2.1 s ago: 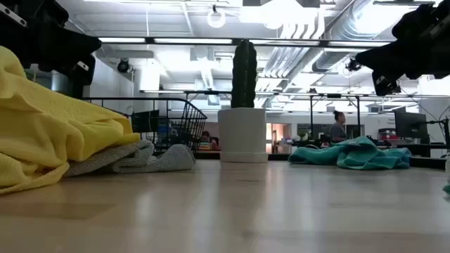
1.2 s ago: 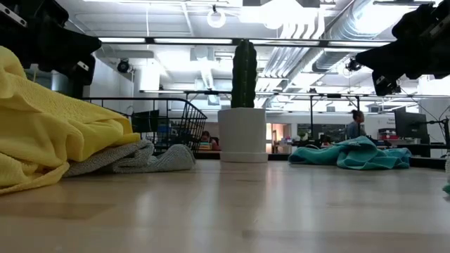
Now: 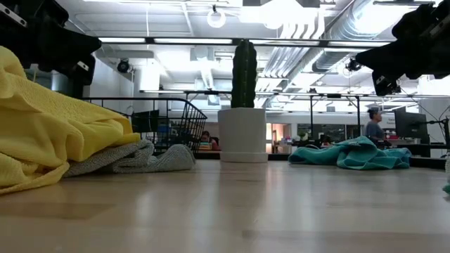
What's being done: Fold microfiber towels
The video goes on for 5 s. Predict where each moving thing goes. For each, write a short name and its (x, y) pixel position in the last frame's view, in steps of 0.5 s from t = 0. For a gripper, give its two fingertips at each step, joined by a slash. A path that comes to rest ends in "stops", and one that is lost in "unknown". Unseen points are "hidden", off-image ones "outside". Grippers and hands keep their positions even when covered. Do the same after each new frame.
robot's left gripper: (98, 30)/(98, 30) (98, 30)/(98, 30) (98, 30)/(98, 30) (98, 30)/(98, 30) (98, 30)/(98, 30) (100, 24)/(100, 24) (123, 3)/outside outside outside stops
robot's right gripper: (356, 60)/(356, 60) (356, 59)/(356, 59) (356, 60)/(356, 60) (356, 59)/(356, 59) (354, 60)/(354, 60) (354, 20)/(354, 20) (329, 67)/(333, 69) (333, 128)/(344, 126) (332, 142)/(343, 139) (333, 146)/(342, 143) (333, 140)/(333, 140)

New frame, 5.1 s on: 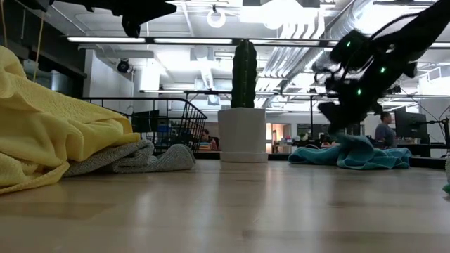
teal microfiber towel: (359, 153) (341, 141) (333, 136) (330, 134) (329, 137) (329, 147) (330, 149) (330, 150) (319, 130) (300, 99) (285, 95)
robot's left gripper: outside outside (255, 34)/(259, 29) (286, 66)/(290, 66) (287, 66)/(291, 66) (277, 87)/(278, 87) (271, 96)/(271, 96) (271, 98)/(271, 98) (258, 72)/(258, 72) (235, 17)/(235, 17) (235, 7)/(235, 7)
robot's right gripper: (329, 131)/(329, 131) (303, 86)/(303, 86) (291, 65)/(291, 65) (286, 67)/(286, 67) (286, 66)/(286, 66) (294, 74)/(289, 86) (401, 153)/(387, 156) (421, 190)/(414, 184) (426, 165)/(425, 164) (370, 74)/(370, 74) (344, 55)/(344, 55)

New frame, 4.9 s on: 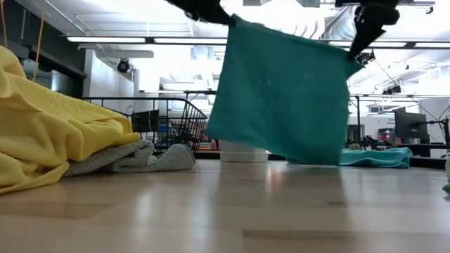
teal microfiber towel: (284, 92) (287, 106) (290, 119) (290, 130) (290, 141) (290, 146) (295, 149) (301, 153) (306, 155) (303, 159) (301, 163)
robot's left gripper: (235, 12)/(235, 12) (234, 34)/(234, 34) (226, 52)/(226, 52) (224, 100)/(224, 100) (218, 108)/(218, 108) (208, 119)/(208, 119) (208, 117)/(209, 117) (207, 114)/(210, 116) (227, 79)/(231, 81) (213, 55)/(216, 55) (220, 98)/(220, 98)
robot's right gripper: (347, 59)/(347, 59) (344, 64)/(344, 64) (388, 109)/(388, 109) (372, 112)/(372, 112) (350, 126)/(350, 126) (345, 127)/(345, 127) (344, 127)/(344, 127) (344, 126)/(344, 126) (339, 126)/(340, 125) (326, 103)/(328, 102) (321, 98)/(324, 98)

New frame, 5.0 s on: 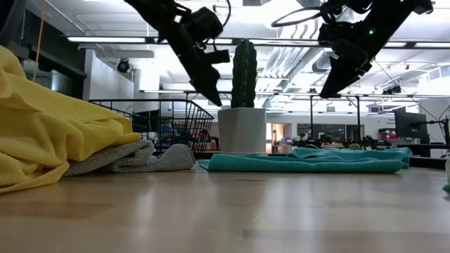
teal microfiber towel: (301, 163) (301, 163) (301, 163) (301, 163) (301, 163) (301, 163) (301, 163) (291, 162) (280, 161) stops
black wire basket: (151, 129) (144, 128) (132, 127) stops
robot's left gripper: (220, 98)/(220, 98) (205, 107)/(206, 107) (206, 90)/(206, 90) (242, 96)/(242, 96) (238, 137)/(238, 138) (238, 148)/(237, 150) (236, 149)/(236, 149) (226, 139)/(226, 139) (212, 137)/(212, 137) stops
robot's right gripper: (321, 98)/(324, 98) (321, 98)/(324, 98) (320, 97)/(324, 98) (318, 96)/(321, 97) (318, 96)/(321, 97) (318, 96)/(321, 97) (318, 96)/(321, 97) (318, 96)/(321, 97) (324, 106)/(327, 106) (337, 140)/(337, 138) (336, 159)/(333, 157)

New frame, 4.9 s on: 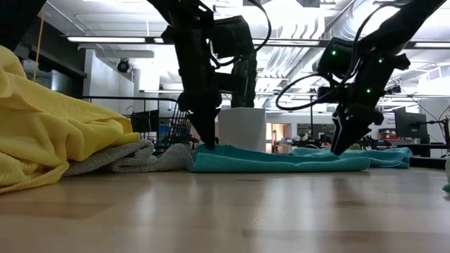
teal microfiber towel: (278, 161) (277, 161) (274, 159) (268, 156) (264, 154) (265, 156) (269, 158) (268, 161) (268, 161) (276, 161) (294, 162)
robot's left gripper: (211, 138)/(211, 138) (211, 138)/(211, 138) (211, 131)/(211, 131) (198, 130)/(198, 130) (197, 127)/(197, 127) (196, 128)/(196, 129) (196, 126)/(196, 128) (211, 123)/(210, 126) (249, 116)/(250, 117) (265, 66)/(269, 65) (253, 45)/(256, 43)
robot's right gripper: (336, 156)/(333, 154) (335, 167)/(332, 164) (323, 154)/(323, 154) (304, 139)/(303, 139) (302, 138)/(302, 138) (302, 137)/(302, 137) (300, 137)/(300, 136) (298, 137)/(298, 135) (317, 159)/(315, 157) (352, 176)/(352, 174) (380, 179)/(381, 179)

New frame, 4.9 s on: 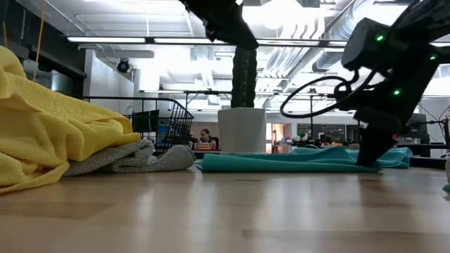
teal microfiber towel: (290, 162) (309, 162) (314, 163) (314, 163) (314, 163) (311, 163) (307, 164) stops
robot's left gripper: (253, 39)/(256, 37) (244, 71)/(247, 70) (242, 73)/(245, 73) (264, 57)/(266, 56) (242, 94)/(242, 95) (228, 151)/(227, 154) (225, 124)/(224, 128) (216, 149)/(212, 153) (214, 152)/(210, 156) (206, 149)/(202, 151) (205, 153)/(201, 157)
robot's right gripper: (372, 179)/(372, 179) (387, 163)/(387, 163) (382, 158)/(383, 158) (349, 137)/(349, 132) (326, 116)/(327, 117) (321, 108)/(322, 110) (321, 108)/(322, 110) (322, 109)/(323, 111) (319, 103)/(319, 104) stops

